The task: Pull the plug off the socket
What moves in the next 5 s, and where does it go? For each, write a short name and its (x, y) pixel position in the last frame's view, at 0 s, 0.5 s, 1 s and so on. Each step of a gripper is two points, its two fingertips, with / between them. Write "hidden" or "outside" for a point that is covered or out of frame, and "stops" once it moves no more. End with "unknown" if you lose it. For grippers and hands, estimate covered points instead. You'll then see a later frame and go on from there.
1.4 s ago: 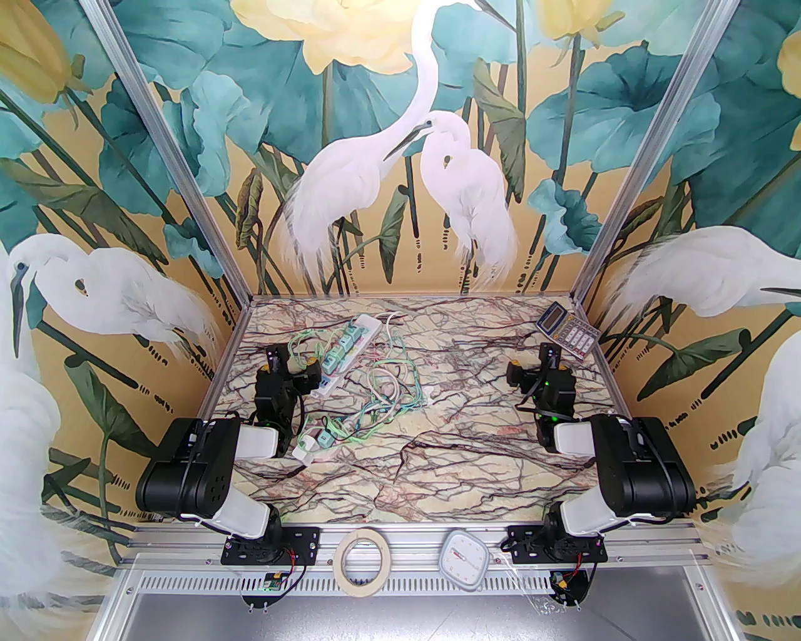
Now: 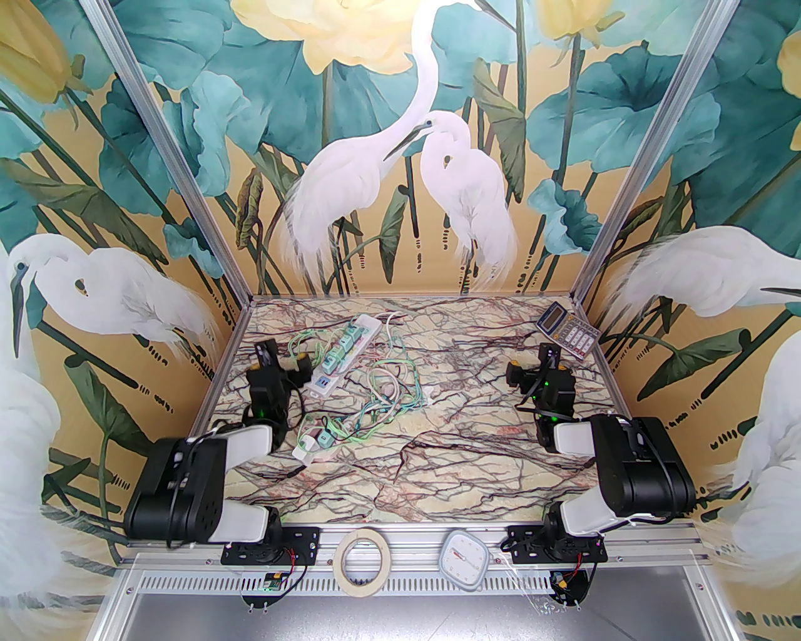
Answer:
round pink socket: (320, 447) (320, 447) (320, 447) (333, 452) (351, 458) (355, 459) (359, 459) (364, 456) (364, 456) hidden hidden
pink plug: (319, 447) (319, 447) (319, 447) (333, 453) (352, 462) hidden hidden hidden (364, 461) hidden hidden
tangled green and pink cables: (387, 388) (387, 388) (387, 388) (389, 389) (394, 389) (398, 388) (401, 387) (404, 384) (404, 383) (404, 384) (409, 371)
left gripper: (260, 344)/(273, 343) (254, 377)/(272, 376) (248, 410)/(272, 410) (269, 428)/(291, 433) (302, 433)/(318, 446) (303, 426)/(318, 438) (304, 420)/(319, 431) (305, 416)/(320, 428) stops
right gripper: (543, 348)/(556, 348) (524, 364)/(539, 360) (506, 380)/(523, 371) (479, 392)/(494, 378) (445, 404)/(456, 387) (407, 429)/(415, 411) (369, 453)/(374, 435) (368, 454)/(372, 436) (374, 442)/(379, 423) (352, 469)/(356, 448) (391, 449)/(396, 429)

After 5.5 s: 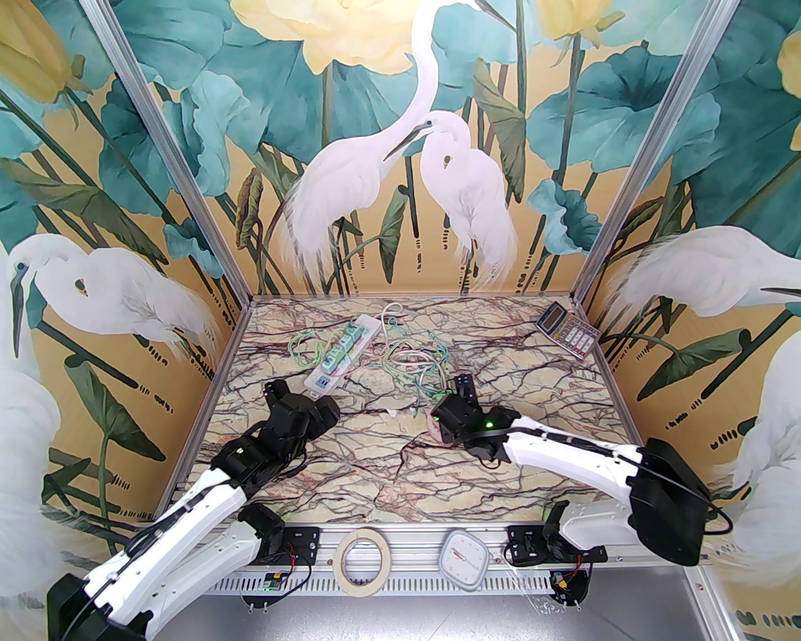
round pink socket: (443, 428) (443, 428) (445, 426) (462, 414) (467, 406) (468, 402) (468, 402) (468, 402) (468, 402) (469, 407) (471, 414)
pink plug: (438, 424) (439, 424) (442, 423) (461, 412) (468, 404) (469, 401) (469, 401) (469, 401) (469, 401) (472, 405) (477, 410)
left gripper: (305, 411)/(320, 422) (313, 403)/(329, 416) (319, 400)/(335, 412) (326, 400)/(342, 414) (347, 403)/(360, 419) (364, 404)/(375, 422) (380, 400)/(390, 418) (423, 385)/(432, 403) (442, 365)/(449, 382) (449, 364)/(455, 380) (439, 391)/(447, 407)
right gripper: (437, 429)/(444, 412) (441, 433)/(448, 414) (453, 432)/(460, 413) (474, 414)/(481, 396) (484, 404)/(491, 388) (495, 399)/(504, 383) (501, 397)/(513, 380) (502, 408)/(515, 391) (499, 415)/(511, 398) (497, 412)/(508, 396) (489, 397)/(498, 382)

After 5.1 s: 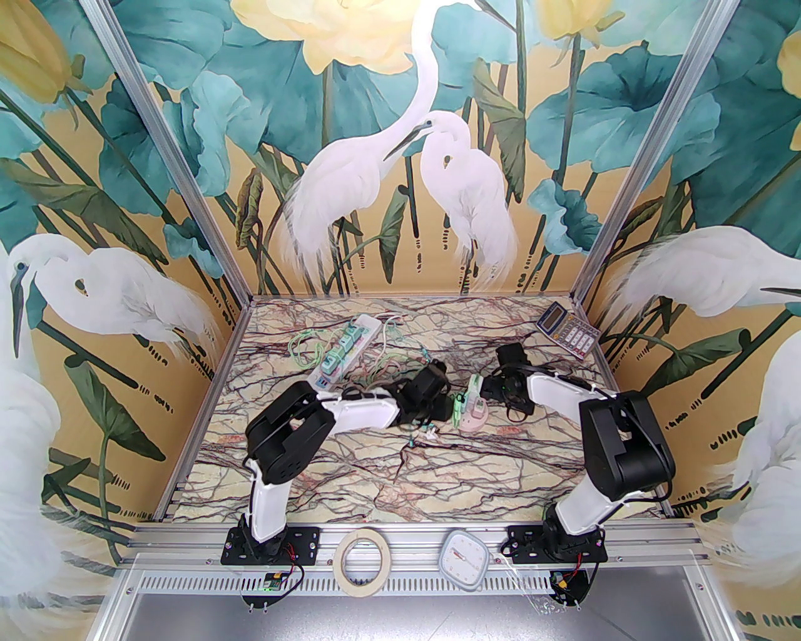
round pink socket: (471, 414) (464, 417) (457, 417) (454, 418) (453, 418) (454, 419) (459, 415) (466, 410) stops
left gripper: (438, 396)/(446, 412) (422, 393)/(431, 411) (405, 402)/(416, 419) (407, 401)/(417, 418) (405, 398)/(416, 416) (405, 398)/(416, 416) (407, 403)/(416, 421) (409, 409)/(418, 427) (411, 414)/(420, 432) (411, 417)/(419, 434) (421, 417)/(430, 434)
right gripper: (486, 394)/(493, 379) (499, 396)/(509, 379) (467, 414)/(477, 397) (456, 416)/(466, 398) (443, 412)/(454, 396) (449, 411)/(462, 395) (457, 407)/(469, 393) (466, 402)/(477, 390) stops

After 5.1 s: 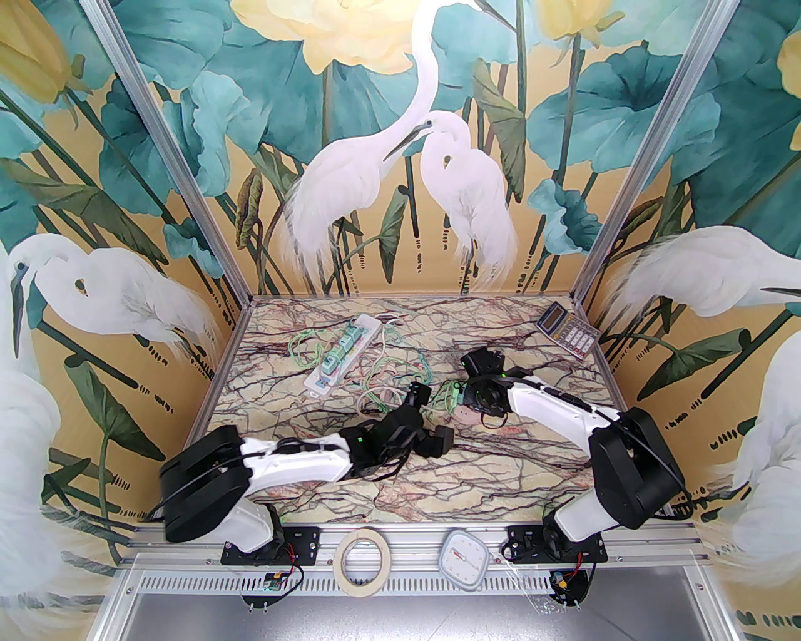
left gripper: (423, 417)/(432, 434) (438, 397)/(446, 416) (445, 395)/(453, 415) (452, 396)/(458, 416) (454, 396)/(458, 416) (463, 398)/(464, 417) (461, 397)/(462, 416) (464, 398)/(466, 416) stops

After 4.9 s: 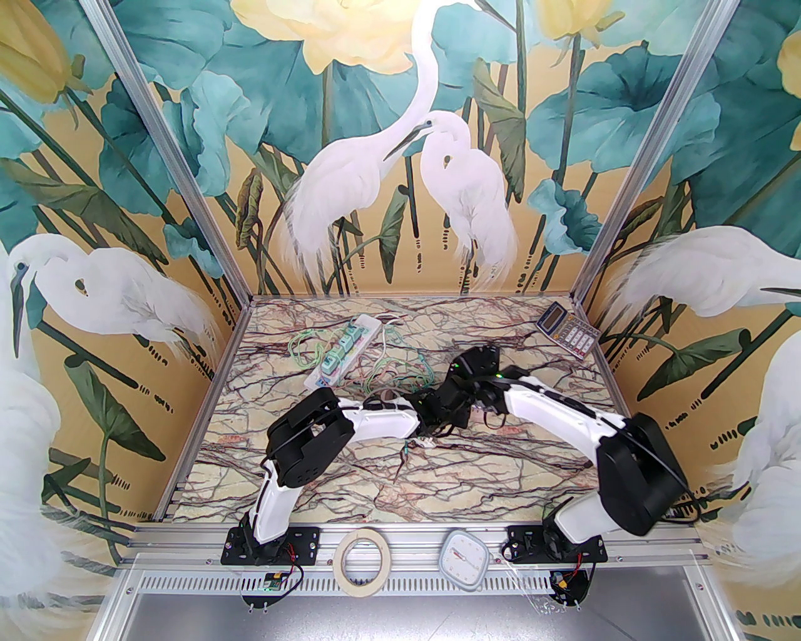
right gripper: (471, 404)/(483, 392) (486, 408)/(497, 395) (478, 407)/(489, 395) (482, 407)/(493, 395) (490, 408)/(500, 395) (493, 409)/(503, 396) (490, 410)/(500, 397) (487, 411)/(497, 399) (483, 409)/(493, 397) stops

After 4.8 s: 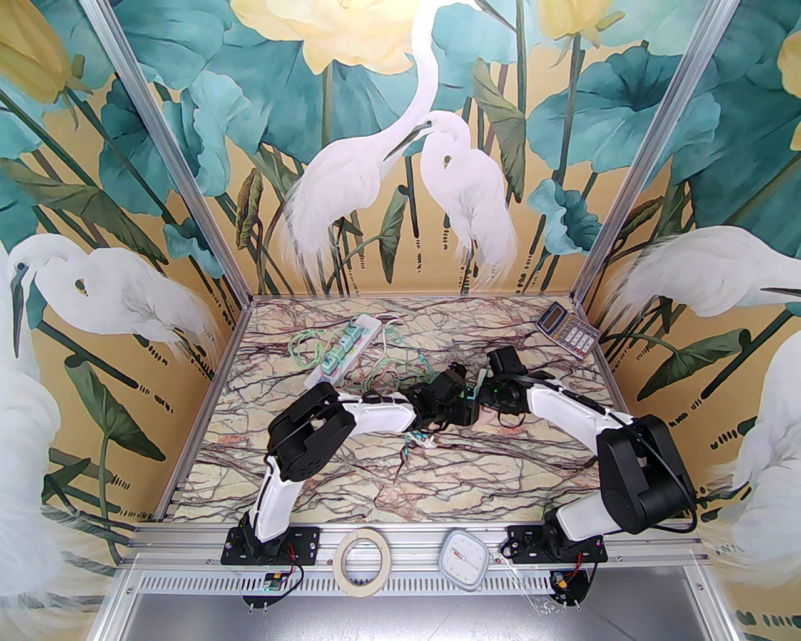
left gripper: (466, 393)/(469, 412) (469, 392)/(472, 411) (472, 391)/(476, 409) (477, 396)/(479, 414) (467, 389)/(472, 408) (452, 389)/(458, 408) (452, 389)/(458, 408) (462, 389)/(469, 408) (478, 393)/(482, 413) (481, 390)/(484, 409) (486, 394)/(488, 413)
right gripper: (481, 406)/(491, 393) (481, 401)/(491, 389) (481, 397)/(491, 384) (513, 392)/(523, 379) (527, 392)/(537, 379) (522, 387)/(532, 376) (524, 391)/(538, 374) (525, 400)/(543, 385) (529, 408)/(547, 393) stops

